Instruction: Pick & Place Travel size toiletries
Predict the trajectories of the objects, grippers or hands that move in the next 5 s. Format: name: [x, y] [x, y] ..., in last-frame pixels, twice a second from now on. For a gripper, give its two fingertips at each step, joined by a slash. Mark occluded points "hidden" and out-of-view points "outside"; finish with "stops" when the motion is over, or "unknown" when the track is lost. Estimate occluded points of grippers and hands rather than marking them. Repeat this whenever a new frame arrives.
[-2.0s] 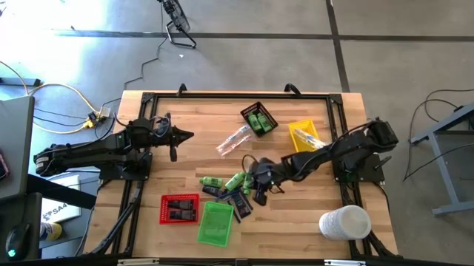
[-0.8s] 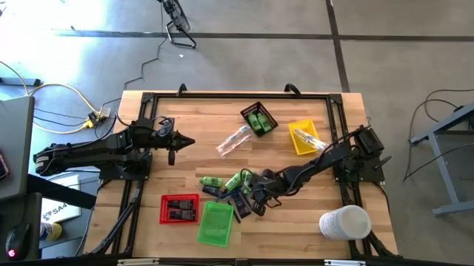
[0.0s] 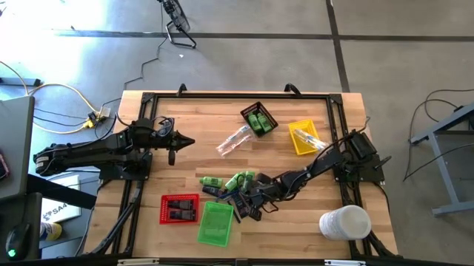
dark blue razor: [245, 197] hidden hidden hidden [253, 174] stops
small green bottle: [248, 182] [247, 181] [248, 175] [251, 169] [254, 167] hidden hidden hidden hidden hidden [257, 160]
robot's right gripper: [246, 201]/[246, 201] [245, 197]/[245, 197] [249, 180]/[249, 180] [251, 178]/[251, 178] [258, 175]/[258, 175] [258, 171]/[258, 171] [258, 164]/[258, 164] [256, 165]/[256, 165] [259, 175]/[260, 171] [259, 176]/[261, 169] [261, 180]/[263, 173]

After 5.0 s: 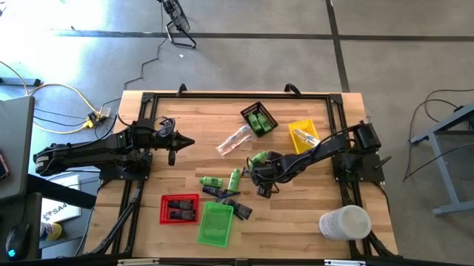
dark blue razor: [253, 174] [253, 174] [253, 174] [253, 174] [252, 170] [251, 151] [254, 139] [254, 136] [252, 136] [237, 137] [225, 143]
robot's left gripper: [195, 142]/[195, 142] [195, 142]/[195, 142] [195, 142]/[195, 142] [195, 142]/[195, 142] [195, 142]/[195, 142] [195, 142]/[195, 142] [196, 143]/[196, 143] [196, 141]/[196, 145] [198, 137]/[198, 145] [213, 135]/[211, 143] [217, 140]/[216, 149]
robot's right gripper: [261, 180]/[263, 173] [262, 180]/[264, 173] [262, 179]/[263, 175] [263, 178]/[263, 177] [261, 174]/[261, 173] [261, 156]/[262, 155] [264, 143]/[264, 142] [264, 140]/[264, 139] [262, 141]/[262, 140] [246, 141]/[246, 139] [228, 148]/[228, 147]

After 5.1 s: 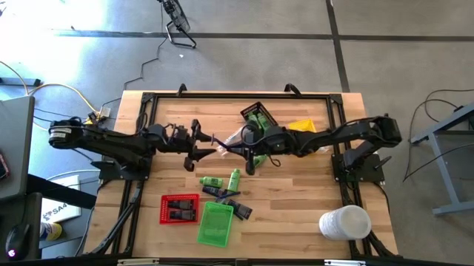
dark blue razor: [222, 144] [221, 147] [221, 147] [221, 147] [221, 147] [221, 148] [221, 150] [221, 152] [221, 154] [221, 159] [220, 179]
robot's left gripper: [219, 140]/[217, 150] [221, 145]/[220, 156] [225, 144]/[225, 154] [229, 145]/[229, 156] [229, 148]/[229, 152] [229, 149]/[229, 151] [229, 150]/[229, 152] [229, 150]/[229, 152] [230, 150]/[230, 152] [229, 159]/[229, 160] [227, 175]/[227, 176]
robot's right gripper: [228, 149]/[228, 148] [228, 152]/[228, 150] [228, 151]/[228, 150] [229, 151]/[229, 150] [229, 152]/[229, 151] [229, 152]/[229, 151] [229, 156]/[229, 149] [245, 149]/[246, 138] [272, 142]/[272, 138] [274, 142]/[274, 140] [276, 142]/[276, 142]

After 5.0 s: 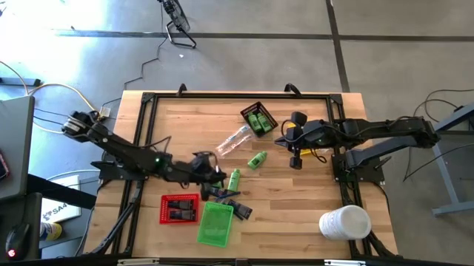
dark blue razor: [220, 179] hidden hidden hidden hidden hidden [217, 224] stops
robot's left gripper: [227, 175]/[227, 176] [227, 196]/[228, 197] [225, 208]/[226, 209] [221, 214]/[222, 216] [222, 218]/[223, 222] [223, 214]/[226, 221] [241, 200]/[241, 201] [264, 166]/[265, 167] [262, 156]/[262, 156] [250, 154]/[250, 154] [231, 156]/[231, 156]
robot's right gripper: [276, 142]/[276, 142] [276, 142]/[276, 142] [276, 142]/[276, 142] [275, 140]/[275, 139] [275, 136]/[275, 136] [275, 136]/[275, 136] [276, 136]/[276, 136] [276, 137]/[276, 136] [277, 130]/[277, 130] [281, 126]/[281, 125] [279, 131]/[279, 130]

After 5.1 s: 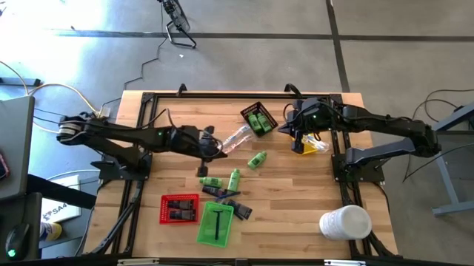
robot's left gripper: [228, 156]/[228, 156] [222, 152]/[222, 152] [213, 154]/[213, 154] [205, 160]/[205, 160] [205, 167]/[205, 167] [205, 161]/[205, 161] [206, 157]/[206, 157] stops
robot's right gripper: [279, 131]/[279, 130] [274, 128]/[274, 128] [261, 126]/[261, 126] [260, 133]/[260, 133] [258, 138]/[258, 138] [254, 139]/[254, 139] [248, 133]/[248, 133] [241, 140]/[242, 130] [240, 145]/[241, 135] [242, 150]/[242, 141] [239, 150]/[238, 141]

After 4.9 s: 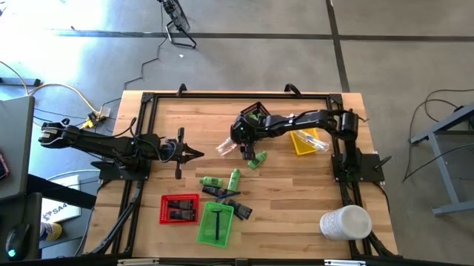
wrapped pink toothbrush: [236, 144] [237, 147] [237, 148] [238, 149] [238, 149] [241, 133] [268, 122] [290, 131] [308, 139] stops
robot's right gripper: [238, 149]/[238, 140] [243, 156]/[242, 147] [244, 156]/[243, 148] [244, 152]/[244, 150] [243, 150]/[243, 150] [247, 134]/[247, 134] [275, 125]/[275, 124] [300, 130]/[300, 130] [311, 138]/[311, 138] [312, 139]/[312, 139] [310, 137]/[315, 132]

